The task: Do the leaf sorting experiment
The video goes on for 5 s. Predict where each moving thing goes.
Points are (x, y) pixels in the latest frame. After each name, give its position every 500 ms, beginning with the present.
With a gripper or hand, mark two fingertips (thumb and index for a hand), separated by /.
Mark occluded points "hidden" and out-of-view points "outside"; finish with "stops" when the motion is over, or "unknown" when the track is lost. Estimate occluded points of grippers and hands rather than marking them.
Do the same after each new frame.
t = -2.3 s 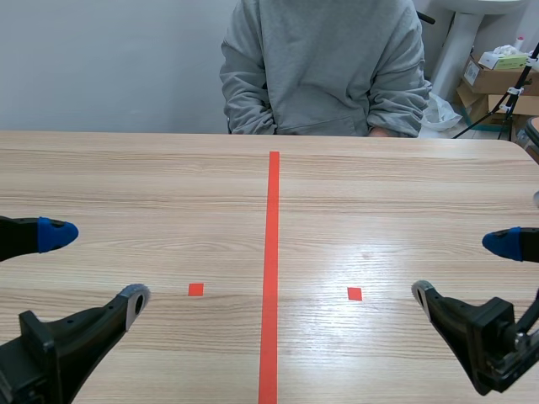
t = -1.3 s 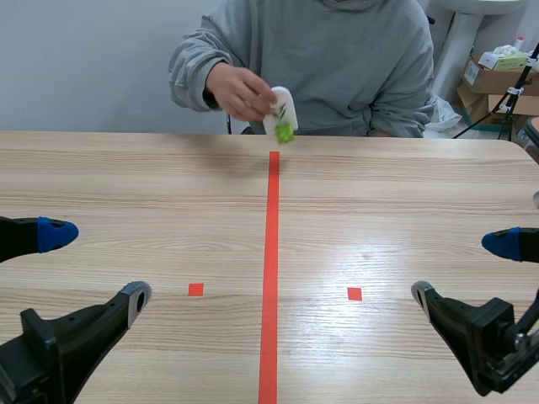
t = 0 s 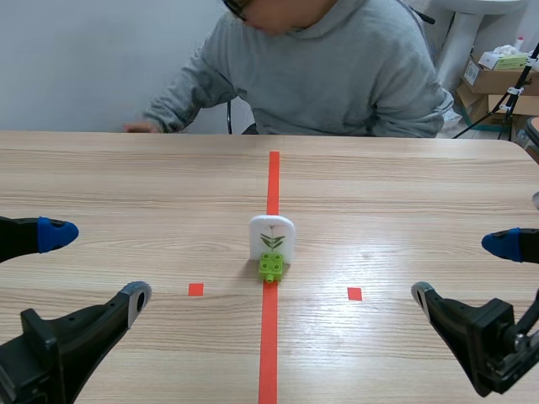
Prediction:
white leaf-sprig card with green brick: (272, 247) (272, 247) (272, 247) (272, 247) (272, 247) (272, 247) (272, 247) (264, 256) (327, 192) (469, 177) (485, 193)
robot's left gripper: (73, 236)/(140, 284) (73, 236)/(140, 284) (73, 236)/(140, 284) (73, 236)/(140, 284) (64, 234)/(137, 268) (49, 227)/(123, 261) stops
robot's right gripper: (428, 282)/(496, 243) (429, 284)/(496, 243) (432, 296)/(499, 254) (388, 269)/(436, 217) (303, 245)/(334, 197) (248, 278)/(278, 228) (253, 259)/(271, 231) (261, 246)/(263, 243) (322, 187)/(325, 185) (498, 159)/(502, 158) (492, 182)/(496, 181)

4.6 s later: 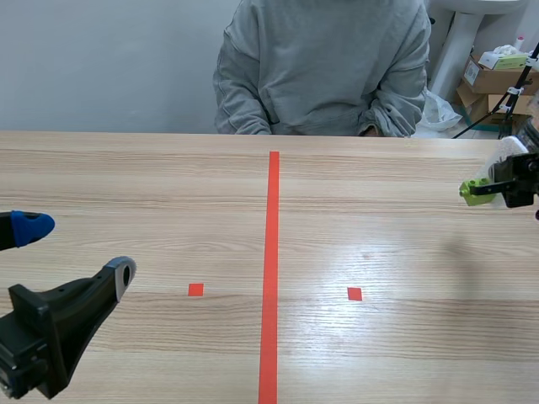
white leaf-sprig card with green brick: (497, 174) (483, 198) (478, 228) stops
green leaf cutout on red base: hidden hidden hidden hidden hidden (245, 137) (264, 167) (270, 238) stops
hand on the left: outside outside outside outside outside outside (271, 187)/(249, 192) (286, 258)/(254, 259) (300, 155)/(288, 160) outside outside
robot's left gripper: (49, 227)/(123, 261) (49, 227)/(123, 261) (49, 227)/(123, 261) (49, 227)/(123, 261) (49, 227)/(123, 261) (50, 216)/(124, 251) stops
robot's right gripper: (503, 166)/(507, 166) (489, 190)/(493, 189) (482, 223)/(489, 223) (455, 229)/(515, 221) (480, 235)/outside (440, 298)/(508, 241) (395, 295)/(454, 224) (377, 313)/(432, 237) (370, 305)/(426, 231) stops

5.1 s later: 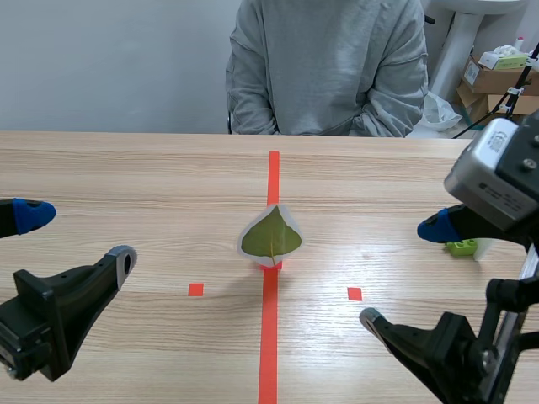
green leaf cutout on red base: (270, 238) (270, 238) (270, 238) (270, 238) (271, 238) (266, 230) (233, 195) (147, 171) (94, 155) (91, 174) (90, 175)
robot's left gripper: (51, 215)/(124, 250) (75, 217)/(138, 258) (185, 219)/(224, 261) (241, 228)/(278, 271) (253, 228)/(287, 270) (270, 247)/(270, 247) (275, 229)/(275, 229) (137, 177)/(137, 177) (87, 159)/(87, 159) (85, 179)/(87, 179) (50, 156)/(109, 171)

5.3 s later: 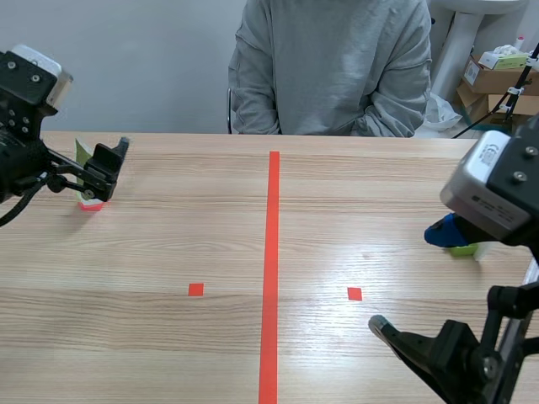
yellow leaf cutout on purple base: hidden hidden (275, 141) (273, 192) (272, 226) stops
hand on the left: outside outside (285, 165)/(266, 174) (294, 205)/(248, 214) (309, 168)/(277, 174) outside outside outside outside outside outside
robot's left gripper: (50, 108)/(117, 140) (100, 200)/(175, 254) (104, 218)/(180, 281) (104, 215)/(180, 278) (104, 214)/(180, 276) (102, 225)/(176, 287) (102, 225)/(176, 287) (103, 224)/(177, 286) (123, 213)/(165, 258) (219, 216)/(248, 262) (258, 219)/(290, 262)
robot's right gripper: (379, 312)/(434, 235) (378, 311)/(433, 234) (393, 323)/(445, 243) stops

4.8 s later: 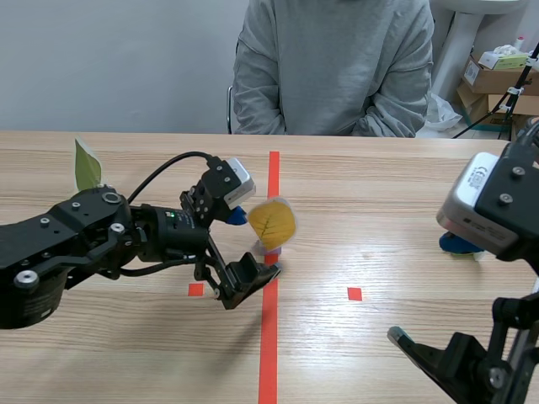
yellow leaf cutout on purple base: (272, 226) (272, 226) (279, 236) (266, 232) (190, 203) (72, 204) (58, 205) (68, 210) stops
robot's left gripper: (245, 222)/(277, 264) (270, 219)/(301, 262) (283, 237)/(285, 241) (286, 234)/(286, 234) (180, 194)/(180, 194) (47, 199)/(47, 199) (53, 198)/(53, 198) (49, 200)/(66, 200) (30, 180)/(83, 187) (111, 194)/(162, 235) (134, 259)/(187, 321)
robot's right gripper: (397, 323)/(448, 242) (397, 323)/(448, 242) (397, 323)/(448, 242) (397, 323)/(448, 242) (397, 323)/(448, 242) (397, 323)/(449, 242) (397, 323)/(449, 242) (397, 323)/(449, 242) (398, 323)/(450, 242) (385, 311)/(439, 231) (412, 334)/(463, 264)

